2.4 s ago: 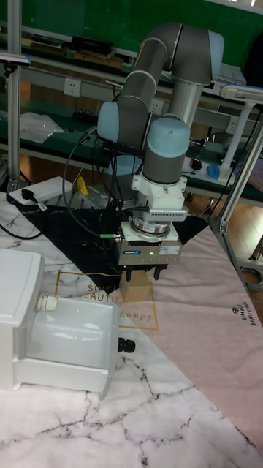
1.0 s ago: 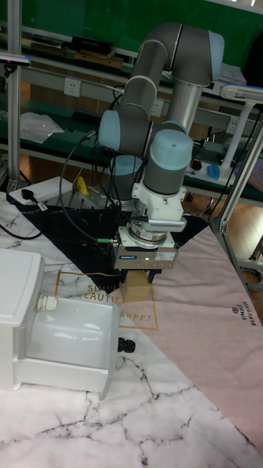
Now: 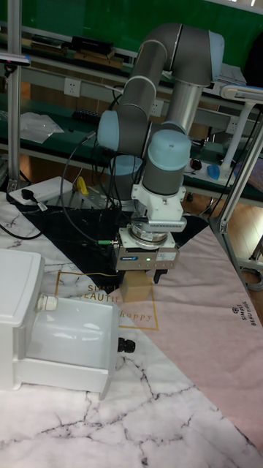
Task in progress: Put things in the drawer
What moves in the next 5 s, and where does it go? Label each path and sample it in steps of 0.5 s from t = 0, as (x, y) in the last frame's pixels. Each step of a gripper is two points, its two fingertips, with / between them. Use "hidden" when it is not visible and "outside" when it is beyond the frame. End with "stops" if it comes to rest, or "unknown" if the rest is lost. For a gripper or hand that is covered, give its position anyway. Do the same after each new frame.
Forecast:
wooden block: (135, 286) (135, 286) (135, 286) (135, 286) (135, 285) (136, 284) (135, 280) (135, 276) (134, 268) (134, 258) (129, 261)
robot gripper: (120, 283)/(156, 283) (118, 285)/(154, 284) (122, 286)/(151, 285) (123, 286)/(150, 285) (122, 286)/(150, 285) (122, 285)/(150, 285) (122, 281)/(149, 280) (121, 276)/(149, 276) (120, 267)/(149, 267) (119, 257)/(149, 257) (115, 259)/(145, 260)

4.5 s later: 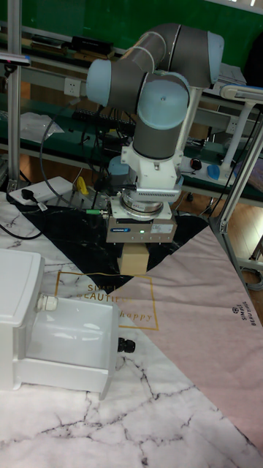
wooden block: (134, 258) (129, 261) (123, 267) (116, 275) (109, 282) (97, 296) (87, 309) (86, 315) (86, 319) (86, 323) (87, 328)
robot gripper: (119, 257)/(149, 257) (115, 259)/(145, 260) (109, 265)/(140, 266) (102, 272)/(132, 273) (97, 277)/(126, 278) (86, 292)/(113, 291) (78, 306)/(102, 302) (77, 314)/(100, 307) (78, 319)/(99, 310) (79, 324)/(98, 313) (81, 323)/(99, 311)

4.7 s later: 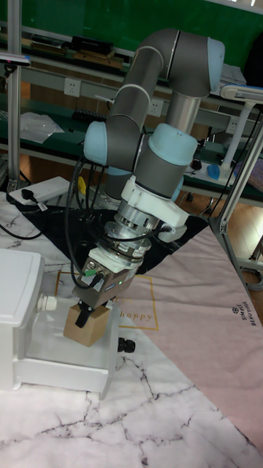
wooden block: (86, 324) (88, 331) (90, 337) (91, 343) (91, 343) (91, 343) (91, 343) (91, 343) (91, 343) (87, 343) (79, 342)
white drawer with black knob: (68, 345) (68, 345) (68, 345) (68, 345) (68, 345) (68, 345) (68, 345) (68, 345) (68, 345) (64, 345) (56, 345)
robot gripper: (80, 326)/(97, 314) (82, 322)/(100, 309) (85, 317)/(103, 304) (88, 313)/(105, 299) (103, 317)/(127, 304) (117, 321)/(149, 309) (130, 326)/(168, 316) (136, 333)/(175, 329) (128, 333)/(168, 332) (120, 332)/(158, 332) (110, 331)/(148, 332)

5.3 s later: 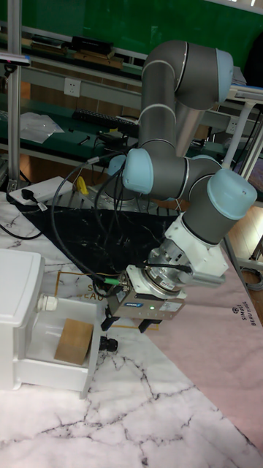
wooden block: (74, 341) (74, 341) (74, 341) (74, 341) (72, 341) (62, 341) (56, 340) (51, 339) (46, 337) (46, 337) (40, 337)
white drawer with black knob: (52, 344) (52, 344) (52, 344) (52, 344) (50, 344) (40, 343) (35, 343) (31, 342) (27, 341) (27, 341) (22, 340)
robot gripper: (104, 330)/(141, 332) (107, 325)/(145, 327) (119, 331)/(158, 333) (132, 343)/(172, 344) (121, 347)/(161, 348) (106, 344)/(145, 344) (95, 334)/(133, 336) (85, 324)/(123, 326) (74, 313)/(112, 317) (81, 315)/(119, 320) (69, 320)/(105, 324)

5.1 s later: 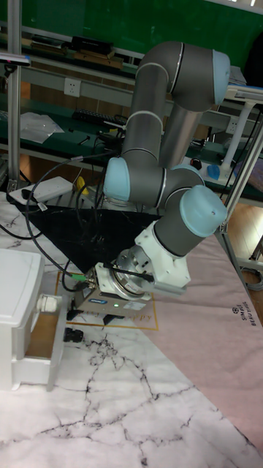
wooden block: (40, 337) (34, 336) (29, 336) (29, 336) (29, 336) (25, 336) (20, 335) (19, 335) hidden hidden hidden
white drawer with black knob: (22, 340) (17, 339) (14, 339) (14, 339) (14, 339) (11, 339) (8, 338) (7, 338) (6, 338) stops
robot gripper: (69, 320)/(105, 324) (70, 318)/(106, 323) (71, 320)/(109, 325) (77, 332)/(114, 335) (82, 345)/(119, 345) (75, 340)/(112, 342) (67, 335)/(103, 338) (72, 337)/(110, 339) (67, 337)/(104, 339) (59, 336)/(95, 338) (60, 338)/(96, 339)

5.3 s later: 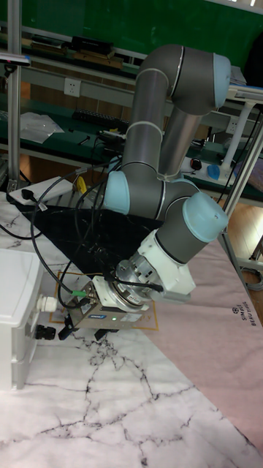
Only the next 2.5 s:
robot gripper: (61, 339)/(97, 339) (58, 338)/(94, 339) (56, 338)/(90, 338) (86, 335)/(125, 335) (112, 331)/(154, 330) (123, 324)/(167, 322)

